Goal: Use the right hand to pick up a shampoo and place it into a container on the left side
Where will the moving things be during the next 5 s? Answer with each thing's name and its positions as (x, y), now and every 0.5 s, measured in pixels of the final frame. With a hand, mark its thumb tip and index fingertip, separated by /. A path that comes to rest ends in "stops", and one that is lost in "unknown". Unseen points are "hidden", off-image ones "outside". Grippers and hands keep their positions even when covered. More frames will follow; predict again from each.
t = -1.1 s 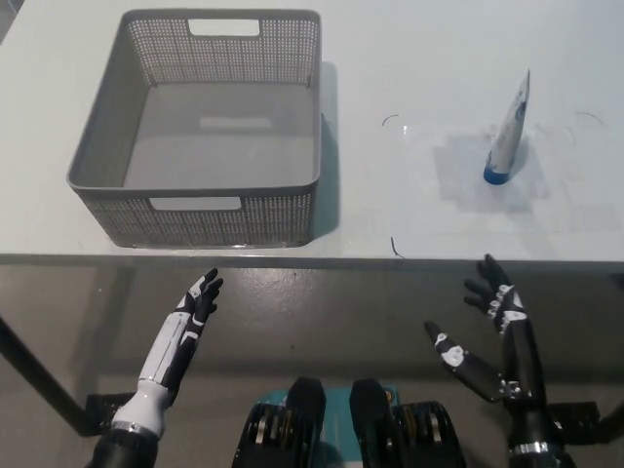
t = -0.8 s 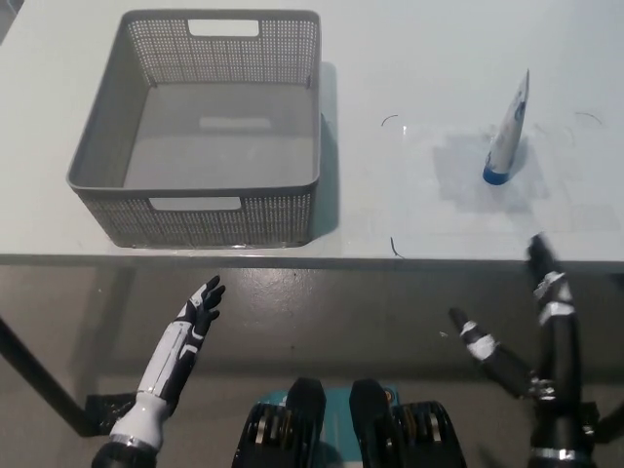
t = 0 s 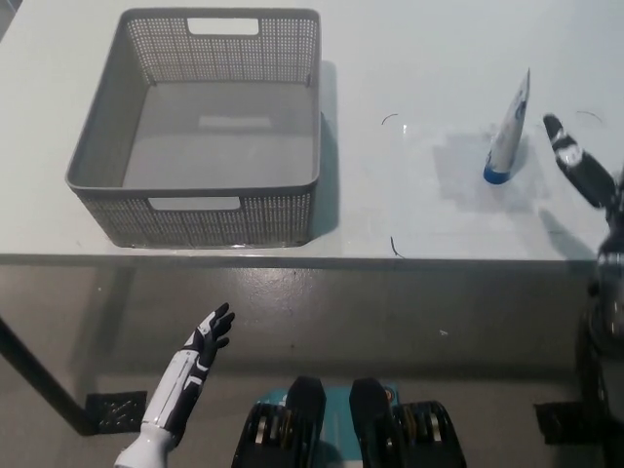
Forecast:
white and blue shampoo tube: (507, 137) (507, 137) (507, 137) (507, 137) (507, 137) (507, 137) (507, 137) (507, 137) (510, 141) (519, 146) (494, 115)
left hand: (223, 325)/(227, 304) (223, 327)/(228, 306) (224, 330)/(229, 309) (224, 330)/(230, 309) (225, 334)/(229, 314) (225, 334)/(229, 316) (225, 333)/(229, 314) (225, 331)/(230, 311) (227, 329)/(231, 310) (229, 344)/(232, 326) (230, 365)/(233, 345)
right hand: (548, 117)/(622, 93) (523, 85)/(593, 51) (519, 86)/(590, 55) (519, 88)/(590, 56) (515, 76)/(596, 30) (504, 96)/(581, 51) (492, 149)/(549, 123) (488, 138)/(543, 115) (484, 133)/(523, 113) (491, 143)/(511, 126) (467, 111)/(487, 94)

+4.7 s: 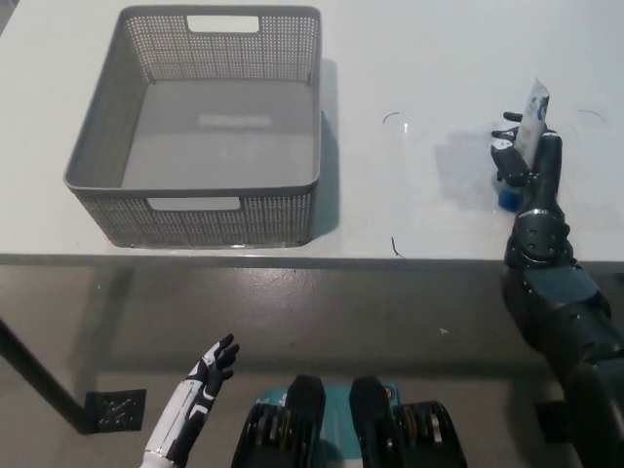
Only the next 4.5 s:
white and blue shampoo tube: (525, 146) (474, 95) (323, 51) (283, 79) (266, 118) (255, 148) (267, 146) stops
left hand: (229, 355)/(232, 335) (231, 372)/(234, 351) (237, 378)/(239, 357) (246, 392)/(244, 356) (249, 392)/(247, 357) (252, 391)/(250, 357) (251, 403)/(251, 370) outside (263, 456)/(260, 422) (262, 446)/(259, 414)
right hand: (496, 142)/(516, 128) (448, 91)/(468, 72) (294, 47)/(307, 18) (256, 69)/(277, 34) (233, 81)/(270, 30) (228, 68)/(283, 20) (321, 5)/(402, 0) (437, 251)/(508, 175) (438, 387)/(491, 315) (433, 430)/(482, 375)

